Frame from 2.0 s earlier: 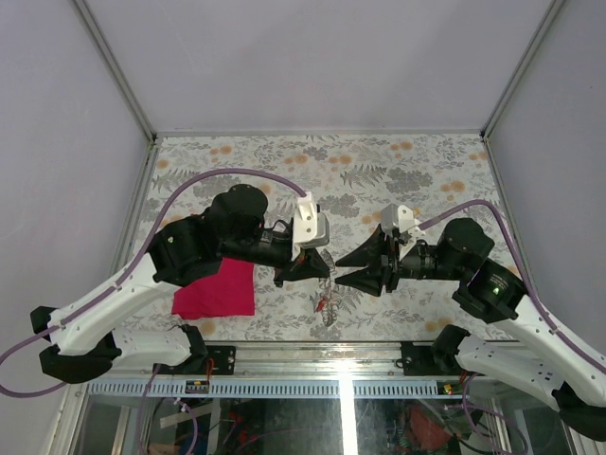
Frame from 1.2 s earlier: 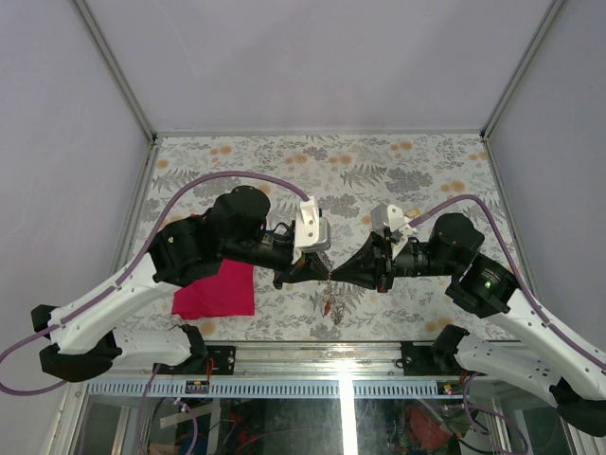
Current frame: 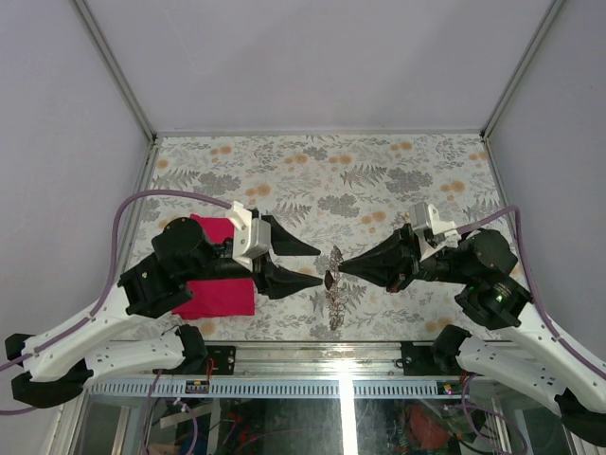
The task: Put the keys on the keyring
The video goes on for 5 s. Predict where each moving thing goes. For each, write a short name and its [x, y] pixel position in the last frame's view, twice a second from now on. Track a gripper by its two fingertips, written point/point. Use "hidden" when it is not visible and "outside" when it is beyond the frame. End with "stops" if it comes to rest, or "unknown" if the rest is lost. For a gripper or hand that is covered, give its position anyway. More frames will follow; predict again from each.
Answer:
large metal keyring disc: [335, 287] [333, 283] [331, 279] [338, 278] [336, 276] [337, 275] [337, 274] [333, 276] [335, 275] [337, 276] [335, 285]
key with red tag: [333, 303] [331, 300] [329, 297] [329, 294] [328, 290] [328, 289] [330, 290] [330, 292] [331, 293] [334, 296] [334, 301]
robot's left gripper: [322, 255]/[324, 279] [325, 252]/[326, 270] [331, 257]/[331, 262] [331, 257]/[331, 263] [331, 259]/[331, 260] [332, 259]/[332, 260] [334, 257]/[334, 261] [322, 245]/[325, 261] [332, 247]/[335, 261] [336, 259]/[336, 259] [336, 266]/[336, 267]
robot's right gripper: [339, 265]/[339, 265] [337, 259]/[337, 259] [337, 258]/[337, 258] [340, 257]/[340, 257] [340, 257]/[340, 257] [341, 253]/[341, 253] [343, 249]/[343, 249] [341, 253]/[341, 253] [340, 255]/[340, 255] [340, 255]/[340, 255] [347, 264]/[348, 255]

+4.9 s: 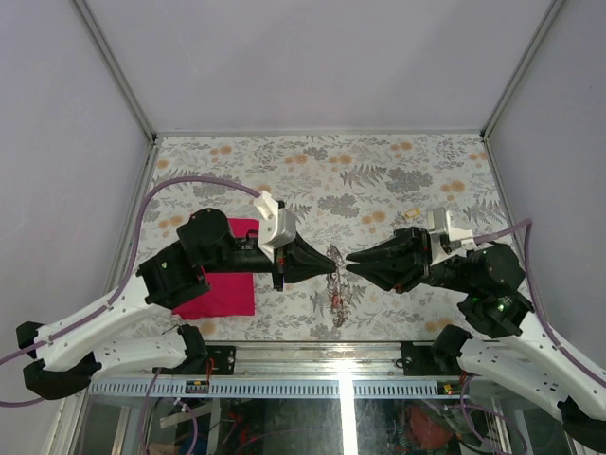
key with red tag: [336, 300] [323, 301] [328, 312] [329, 312] [328, 311] [328, 311] [328, 310] [331, 309] [334, 307] stops
robot's left gripper: [337, 266]/[337, 266] [330, 273]/[330, 273] [331, 282]/[331, 282] [330, 282]/[330, 283] [326, 276]/[327, 285] [325, 273]/[326, 285] [328, 279]/[328, 280] [330, 280]/[330, 280] [331, 278]/[331, 278] [335, 279]/[335, 280] [325, 266]/[327, 279]
robot's right gripper: [346, 263]/[346, 255] [342, 279]/[342, 263] [335, 283]/[335, 271] [333, 284]/[333, 276] [333, 280]/[333, 280] [335, 278]/[335, 278] [336, 278]/[336, 278] [337, 277]/[337, 277] [339, 273]/[339, 273] stops

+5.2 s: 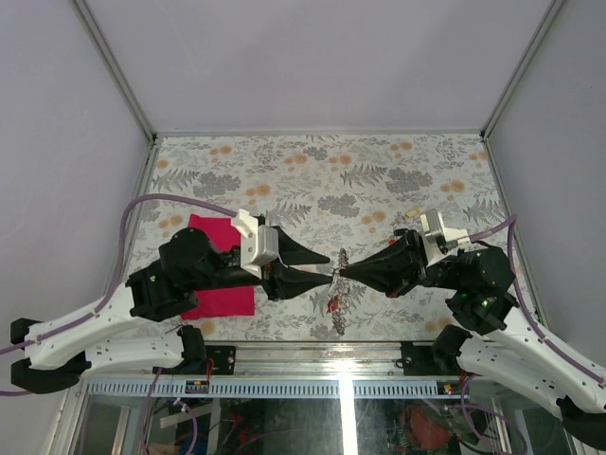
large metal keyring disc: [341, 290] [341, 290] [342, 290] [335, 293] [329, 297] [327, 296] [328, 296] [333, 299] [336, 300] [334, 298] [337, 295]
key with red tag: [332, 303] [334, 304] [336, 305] [328, 308] [319, 311] [319, 310] [326, 310] [323, 314] [324, 316] [326, 316] [332, 313]
robot's left gripper: [332, 263]/[334, 278] [340, 268]/[340, 274] [342, 274]/[342, 274] [336, 275]/[336, 275] [329, 282]/[329, 282] [327, 283]/[327, 283] [327, 282]/[327, 283] [323, 280]/[325, 292] [328, 277]/[330, 289] [330, 283]/[331, 288] [333, 284]/[333, 285]
robot's right gripper: [341, 269]/[341, 269] [341, 269]/[341, 269] [343, 271]/[343, 267] [351, 283]/[352, 261] [337, 283]/[337, 266] [332, 287]/[331, 274] [330, 282]/[330, 282] [335, 282]/[335, 282] [335, 284]/[335, 284] [337, 284]/[337, 284] [340, 280]/[340, 280]

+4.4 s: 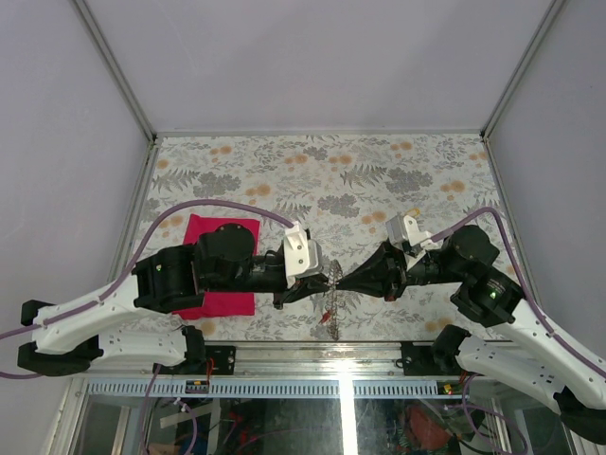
large metal keyring disc: [333, 299] [337, 296] [340, 293] [343, 290] [344, 290] [346, 289] [349, 289] [345, 292] [345, 293] [345, 292] [341, 294]
key with red tag: [326, 317] [331, 313] [336, 310] [341, 307] [340, 305] [341, 304] [353, 307] [348, 310] [343, 311] stops
key with black tag: [329, 283] [332, 282] [335, 281] [337, 279] [339, 279] [341, 279] [343, 284] [339, 285] [339, 287] [339, 288] [339, 293]
robot's left gripper: [330, 283]/[331, 288] [333, 285]/[333, 285] [339, 283]/[339, 283] [341, 282]/[341, 282] [341, 280]/[341, 280] [337, 285]/[338, 290] [330, 274]/[332, 289] [340, 271]/[342, 285] [344, 271]/[346, 282] [347, 278]/[347, 278] [345, 283]/[345, 284]
robot's right gripper: [337, 284]/[337, 284] [340, 281]/[340, 281] [343, 276]/[343, 276] [343, 272]/[343, 272] [344, 267]/[344, 267] [350, 263]/[350, 263] [346, 269]/[346, 269] [346, 270]/[346, 270] [345, 272]/[345, 272] [345, 271]/[345, 271] [356, 282]/[356, 264]

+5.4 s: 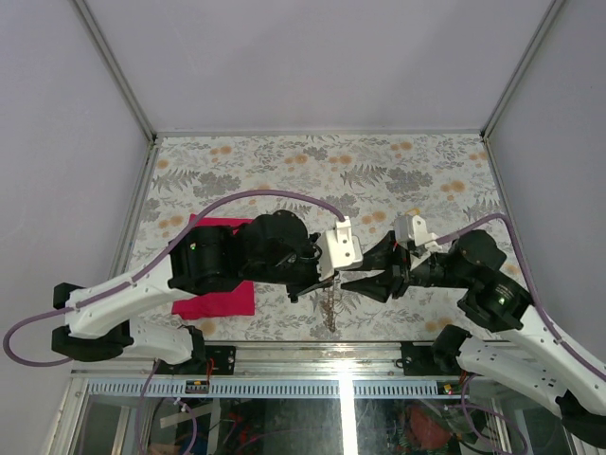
large metal keyring disc: [329, 292] [328, 294] [329, 293] [332, 296] [335, 292] [337, 295] [342, 289] [340, 284] [338, 285] [339, 281] [332, 268]
key with red tag: [328, 309] [328, 312] [338, 312] [340, 314] [343, 312] [348, 314] [348, 309] [348, 303] [353, 302] [354, 301] [349, 278]
key with black tag: hidden hidden hidden [327, 292] [329, 293] [331, 294] [335, 288] [335, 282] [332, 285] [337, 287] [336, 271]
robot's left gripper: [332, 282]/[332, 282] [327, 280]/[327, 281] [326, 281]/[327, 282] [319, 278]/[320, 287] [326, 277]/[328, 288] [317, 260]/[324, 278] [307, 238]/[324, 275] [315, 236]/[332, 272] [331, 237]/[343, 262] [333, 247]/[339, 258] [327, 259]/[332, 270]
robot's right gripper: [340, 284]/[340, 267] [331, 286]/[330, 271] [329, 279]/[329, 279] [334, 281]/[334, 281] [338, 276]/[338, 276] [340, 276]/[340, 276] [343, 271]/[343, 271] [346, 261]/[346, 261] [344, 264]/[344, 264] [348, 263]/[348, 263] [354, 268]/[355, 250]

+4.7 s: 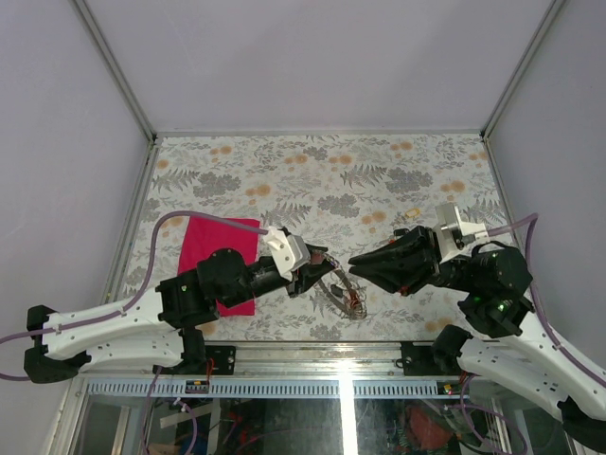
large metal keyring disc: [337, 283] [327, 255] [317, 226] [303, 198] [270, 179] stops
key with red tag: [353, 300] [345, 259] [337, 219] [316, 190] [275, 168] [264, 167] stops
key with black tag: [337, 291] [335, 253] [333, 216] [322, 183] [281, 163] [266, 160] stops
robot's left gripper: [330, 253]/[336, 264] [321, 257]/[327, 267] [304, 213]/[310, 218] [294, 194]/[296, 194] [261, 169]/[262, 169] [234, 173]/[249, 164] [201, 152]/[226, 140] [183, 182]/[213, 172] [210, 205]/[244, 208] [200, 225]/[234, 224] [200, 225]/[233, 224]
robot's right gripper: [349, 266]/[349, 258] [360, 264]/[367, 233] [363, 240]/[393, 221] [362, 248]/[392, 236] [358, 255]/[387, 245] [357, 258]/[387, 250] [372, 250]/[404, 242] [392, 242]/[426, 235] [404, 242]/[439, 236] [407, 246]/[442, 240] [407, 246]/[442, 240]

